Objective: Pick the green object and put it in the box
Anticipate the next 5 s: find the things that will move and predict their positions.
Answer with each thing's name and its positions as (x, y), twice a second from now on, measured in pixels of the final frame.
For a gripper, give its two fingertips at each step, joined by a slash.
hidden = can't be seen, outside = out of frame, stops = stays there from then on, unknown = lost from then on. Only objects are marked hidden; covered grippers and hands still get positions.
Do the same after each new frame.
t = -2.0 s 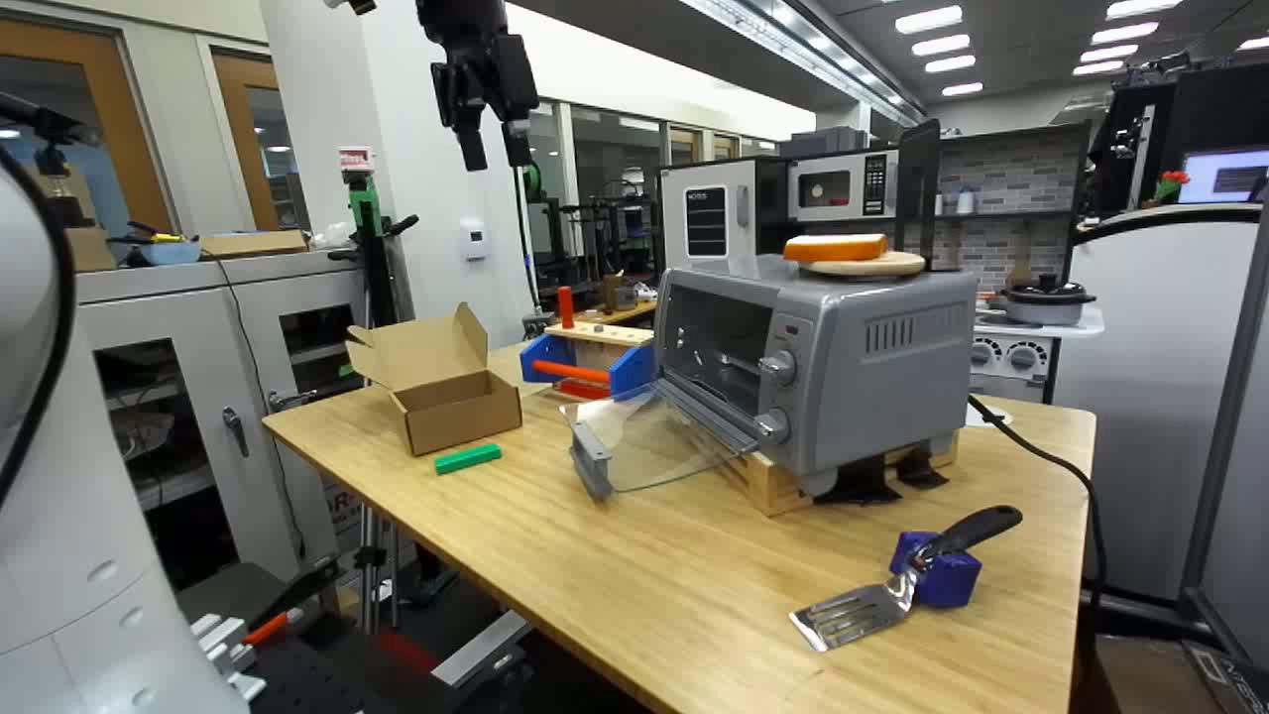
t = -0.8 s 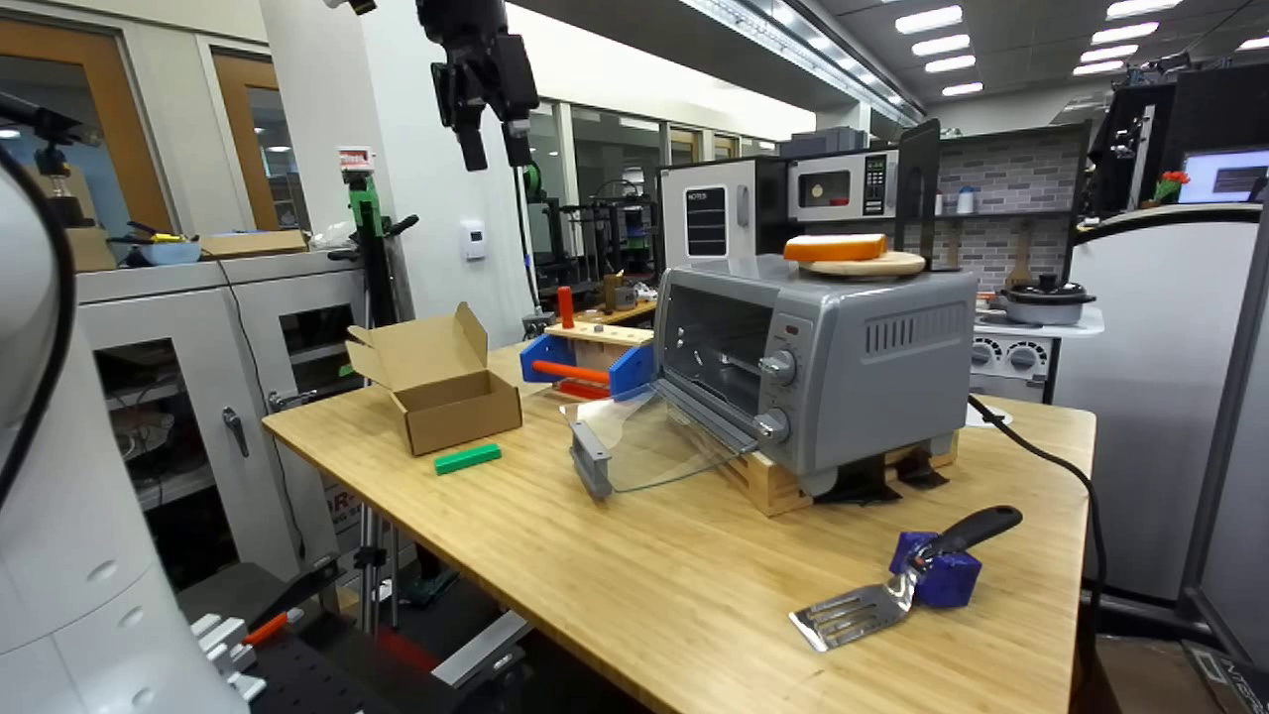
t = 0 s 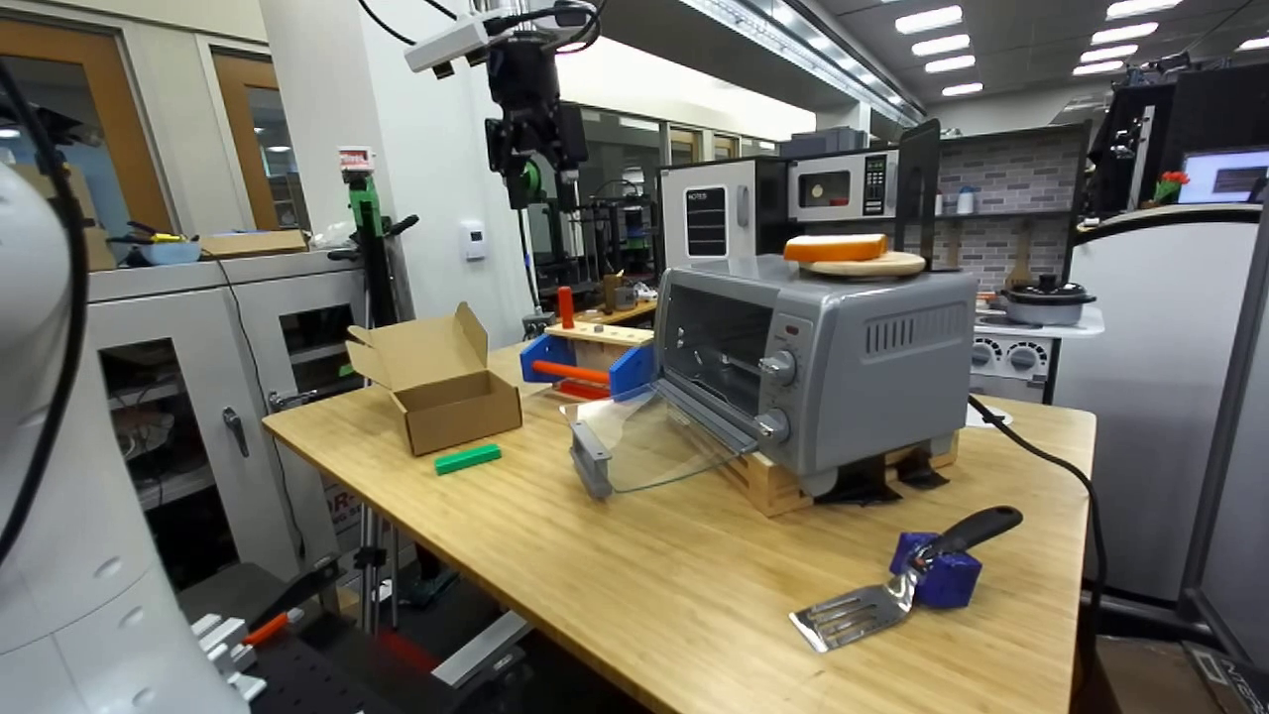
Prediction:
gripper: (569, 206)/(523, 209) (563, 207)/(517, 210) (549, 214)/(507, 219) (503, 228)/(466, 233) (476, 234)/(443, 232) (476, 234)/(443, 232) (481, 241)/(449, 240) (475, 287)/(450, 285) (448, 324)/(423, 322) (451, 323)/(427, 321) (443, 355)/(420, 350)

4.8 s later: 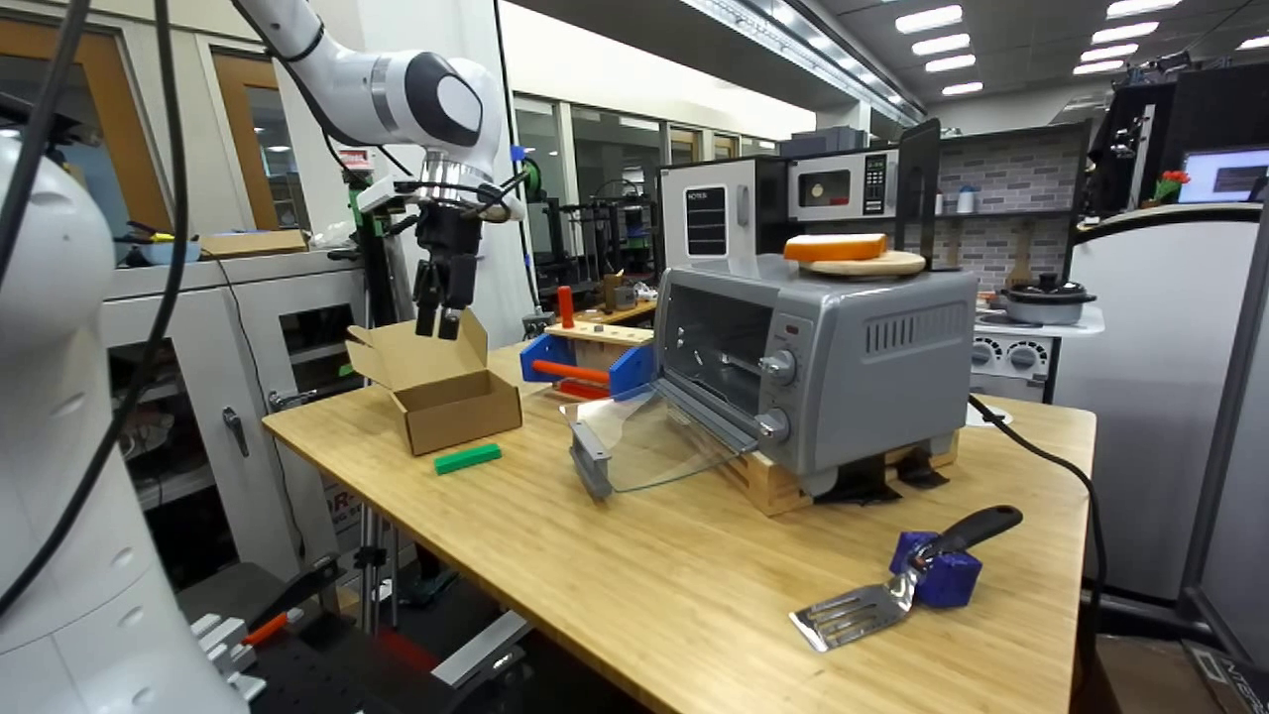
gripper: (450, 339)/(426, 336) (435, 370)/(414, 364) (440, 366)/(419, 360) (482, 360)/(462, 353) (490, 379)/(472, 372) (481, 382)/(467, 372) (461, 396)/(450, 384) (464, 405)/(450, 394) (474, 428)/(458, 418) (485, 436)/(468, 426) (485, 436)/(468, 426)

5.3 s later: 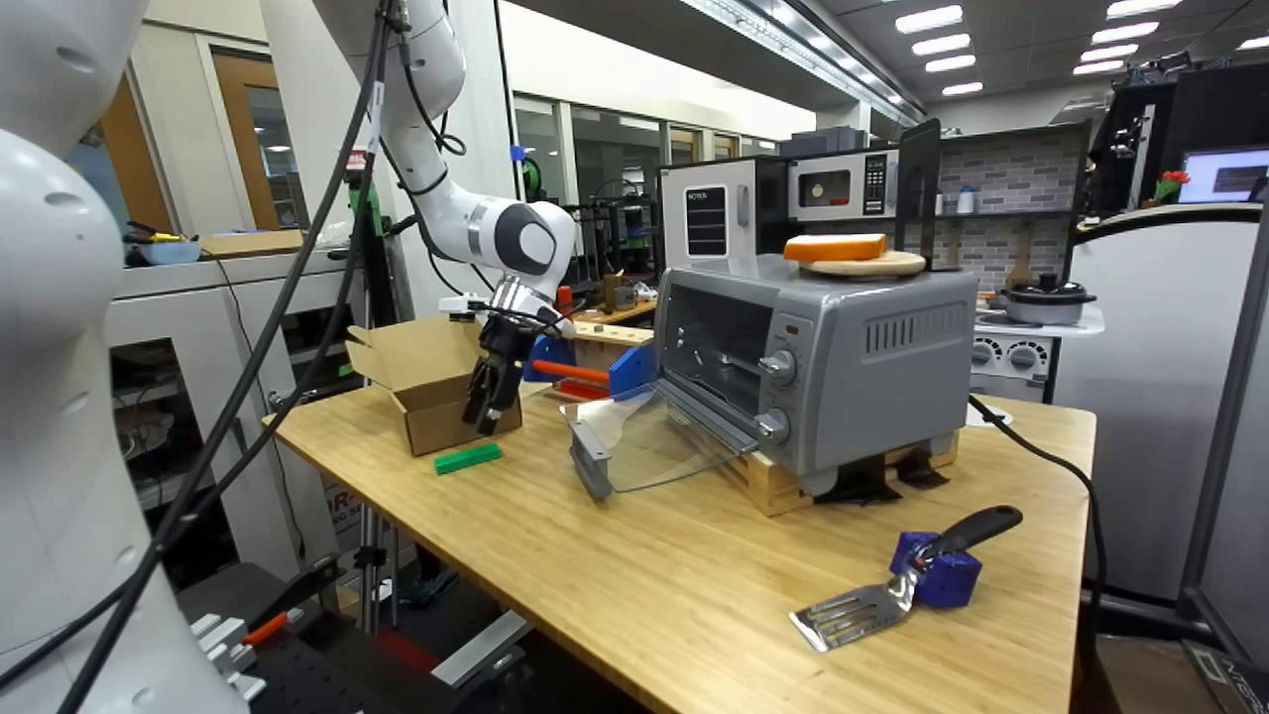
green rectangular block: (468, 458) (468, 458) (468, 458) (468, 458) (468, 458) (468, 458) (468, 458) (468, 459) (464, 464) (454, 431) (444, 398)
gripper: (486, 435)/(469, 424) (495, 425)/(477, 412) (490, 449)/(474, 434) (491, 457)/(476, 441) (498, 462)/(482, 446) (498, 462)/(481, 446) (492, 466)/(474, 449) (481, 465)/(471, 455) (474, 466)/(467, 460) (486, 458)/(479, 453) (467, 415)/(457, 413)

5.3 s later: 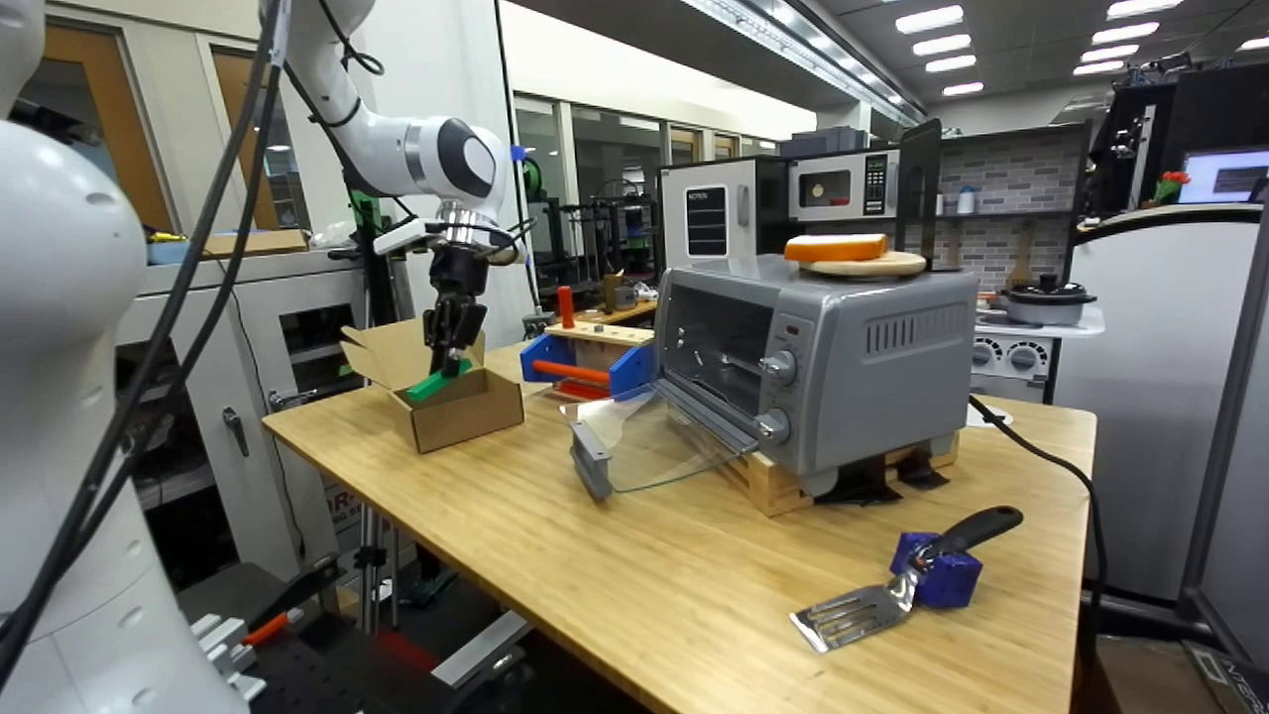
green rectangular block: (438, 381) (443, 356) (452, 333) (441, 340) (438, 354) (438, 369) (438, 385) (429, 394) (434, 402) (436, 405) hidden
gripper: (452, 379)/(441, 379) (455, 353)/(443, 354) (463, 329)/(449, 332) (452, 335)/(437, 339) (433, 328)/(417, 331) (439, 359)/(423, 360) (452, 381)/(436, 382) (442, 391)/(426, 393) (446, 403)/(429, 404) (451, 404)/(435, 406) (459, 406)/(429, 409)

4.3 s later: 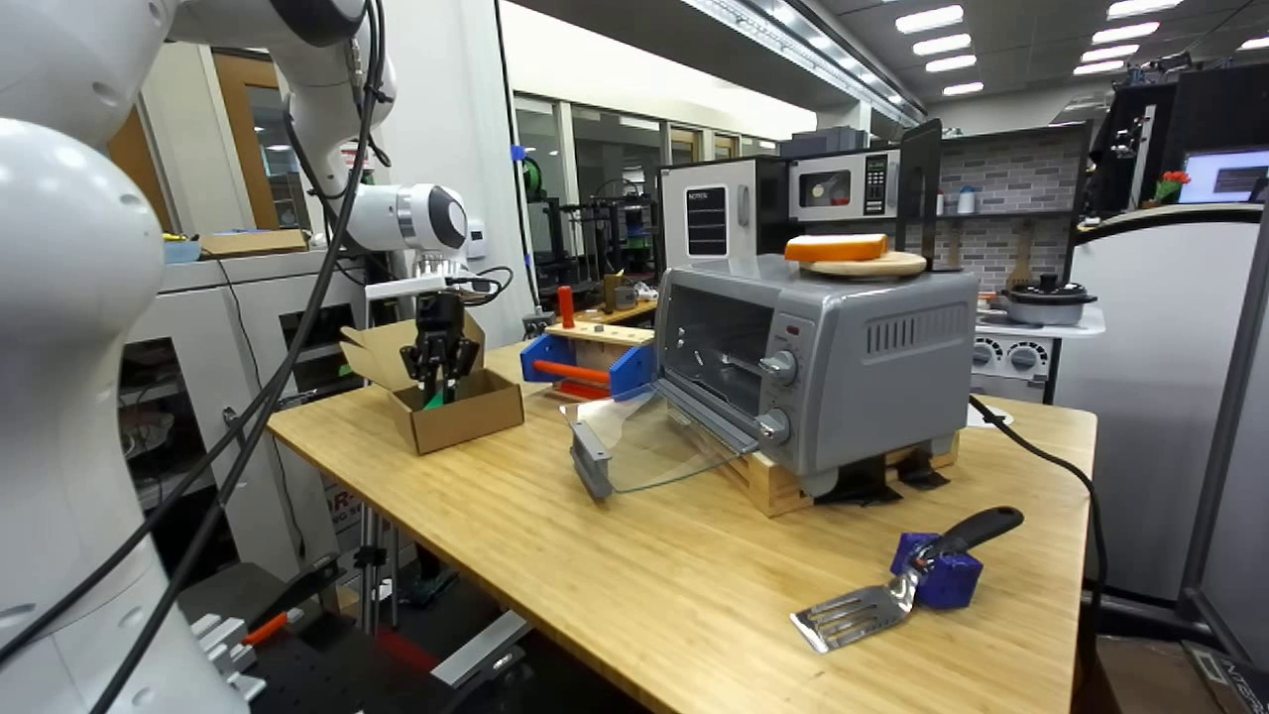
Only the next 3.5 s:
gripper: (448, 403)/(432, 405) (456, 407)/(433, 409) (466, 400)/(422, 405) (468, 377)/(423, 384) (467, 346)/(427, 358) (458, 365)/(430, 372) (439, 360)/(416, 361) (439, 361)/(417, 362)

